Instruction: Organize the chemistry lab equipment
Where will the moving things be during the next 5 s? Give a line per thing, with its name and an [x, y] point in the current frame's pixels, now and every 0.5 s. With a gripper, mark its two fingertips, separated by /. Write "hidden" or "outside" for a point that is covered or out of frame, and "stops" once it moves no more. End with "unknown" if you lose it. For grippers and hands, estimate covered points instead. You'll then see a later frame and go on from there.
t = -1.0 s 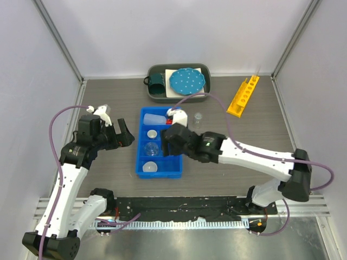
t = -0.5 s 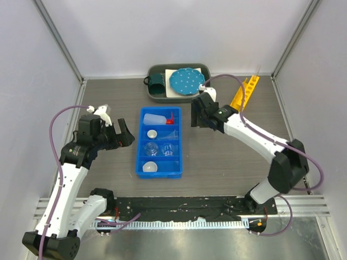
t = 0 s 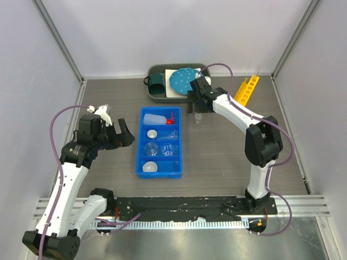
robot's left gripper: [115, 141]/[134, 138] [115, 141]/[134, 138] [115, 141]/[134, 138] [115, 141]/[134, 138] [115, 141]/[134, 138] [117, 142]/[135, 138] [116, 143]/[134, 138] [112, 146]/[131, 140] [110, 145]/[129, 139] stops
robot's right gripper: [192, 112]/[207, 111] [191, 118]/[207, 116] [192, 123]/[205, 122] [193, 123]/[202, 123] [196, 125]/[205, 124] [182, 133]/[192, 129] [164, 156]/[175, 152] [159, 164]/[169, 161] [163, 168]/[173, 167] [165, 168]/[175, 167] [163, 169]/[177, 167]

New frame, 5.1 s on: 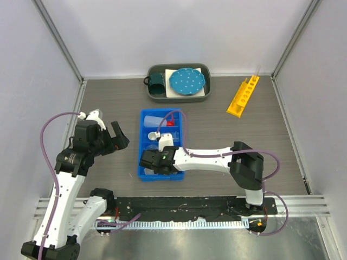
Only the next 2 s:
robot's left gripper: [109, 146]/[128, 140] [109, 142]/[128, 137] [106, 137]/[126, 131] [102, 131]/[122, 124] [100, 122]/[120, 115]
robot's right gripper: [162, 167]/[177, 165] [162, 154]/[182, 149] [190, 125]/[212, 123] [216, 117]/[237, 117] [233, 115]/[254, 118]

